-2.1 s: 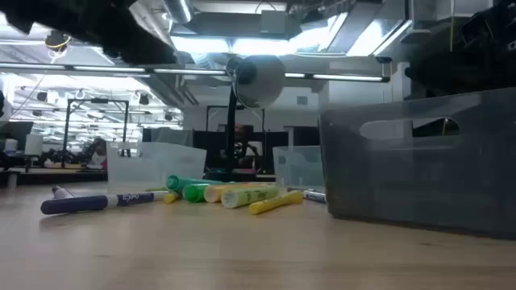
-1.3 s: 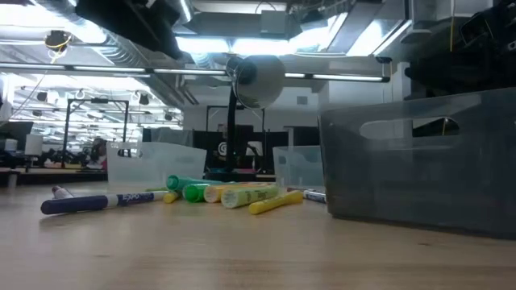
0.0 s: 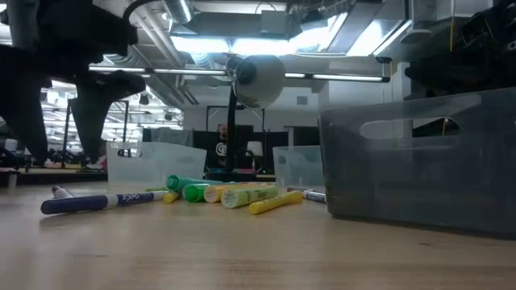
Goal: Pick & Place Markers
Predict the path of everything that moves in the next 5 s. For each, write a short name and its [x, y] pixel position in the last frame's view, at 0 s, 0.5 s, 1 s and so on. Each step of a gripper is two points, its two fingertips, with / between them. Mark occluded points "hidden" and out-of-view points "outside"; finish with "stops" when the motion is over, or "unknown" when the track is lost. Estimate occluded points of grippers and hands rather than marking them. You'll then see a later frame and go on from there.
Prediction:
red-capped marker: [64, 196] [64, 196] [62, 196] [58, 196] [75, 170] [122, 108] [175, 42] [184, 28] [197, 31] [187, 57] [176, 82]
blue Expo marker: [105, 201] [105, 201] [105, 201] [111, 202] [116, 202] stops
robot's left gripper: [90, 157]/[44, 160] [91, 189]/[44, 200] [67, 197]/[40, 201] [57, 200]/[47, 201] [65, 185]/[58, 185] [131, 103]/[127, 102] [176, 48]/[175, 47] [188, 22]/[188, 22] [200, 27]/[201, 27] [186, 62]/[187, 61] [176, 87]/[178, 87]

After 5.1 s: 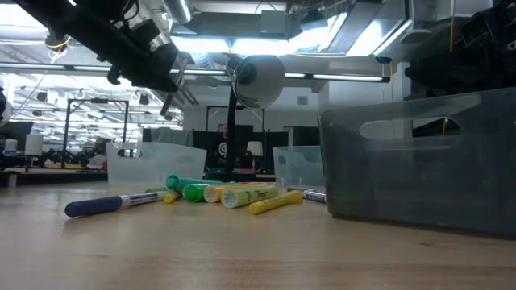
red-capped marker: [174, 87] [171, 96] [168, 110] hidden hidden hidden hidden hidden hidden hidden hidden
robot's left gripper: [174, 91]/[175, 91] [172, 98]/[174, 98] [168, 114]/[170, 113] [163, 133]/[165, 133] [158, 137]/[163, 137] [178, 124]/[184, 121] [223, 49]/[223, 43] [220, 2]/outside [232, 65]/[230, 61] [223, 94]/[222, 88] [188, 80]/[188, 63]

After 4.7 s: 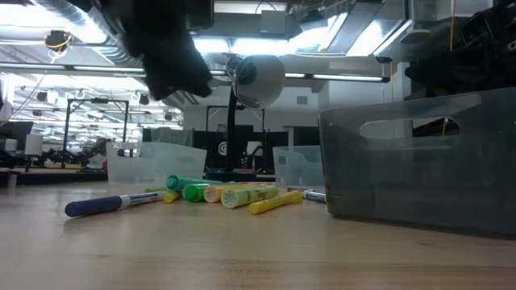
blue Expo marker: [116, 202] [116, 202] [116, 202] [116, 202] [103, 200] [86, 197] [69, 194] [110, 125] [154, 72] [163, 48] [160, 50]
thin lime-green marker: [172, 189] [172, 189] [172, 189] [172, 189] [169, 189] [167, 189] [164, 189] [131, 187] [123, 185] stops
robot's left gripper: [205, 93]/[205, 81] [198, 89]/[203, 74] [129, 156]/[141, 141] [112, 179]/[126, 170] [111, 210]/[125, 206] [86, 212]/[91, 212] [60, 203]/[61, 205] [126, 119]/[128, 118] [160, 70]/[162, 69] [164, 50]/[166, 50] [158, 56]/[160, 56]

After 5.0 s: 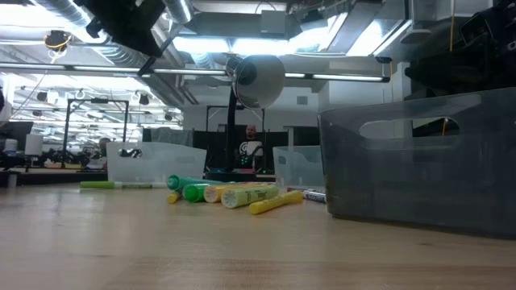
blue Expo marker: [160, 50] [165, 72] [169, 100] [169, 127] [165, 143] [163, 143] [162, 143] hidden hidden hidden hidden
robot's left gripper: [158, 56]/[160, 56] [167, 73]/[168, 73] [173, 100]/[174, 100] [170, 131]/[171, 131] [164, 142]/[165, 142] [163, 142]/[164, 142] [163, 142]/[165, 142] [162, 142]/[166, 142] [161, 142]/[166, 142] [173, 130]/[177, 130] [200, 87]/[203, 85]

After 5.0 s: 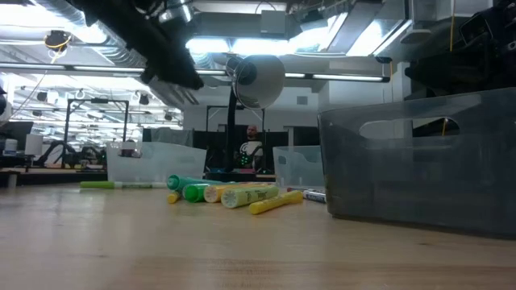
robot's left gripper: [200, 87]/[203, 85] [222, 40]/[223, 36] [202, 38]/[201, 32] [152, 98]/[151, 92] [114, 144]/[112, 144] [119, 165]/[117, 171] [124, 169]/[125, 176] [119, 175]/[121, 180] [122, 180]/[126, 184] [117, 191]/[119, 194] [120, 190]/[122, 192]

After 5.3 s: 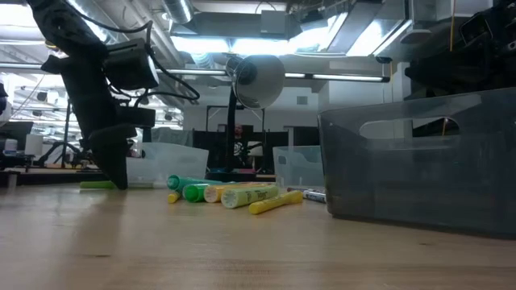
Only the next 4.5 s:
thin lime-green marker: [123, 185] [123, 185] [126, 172] [160, 126] [187, 73] [197, 33] [199, 18] [191, 27] [175, 42] [171, 53]
robot's left gripper: [119, 192]/[121, 193] [119, 193]/[119, 194] [128, 175]/[129, 174] [166, 128]/[167, 127] [195, 70]/[195, 68] [199, 35]/[199, 32] [200, 21]/[200, 19] [189, 43]/[190, 42] [171, 52]/[173, 52] [169, 57]/[171, 58]

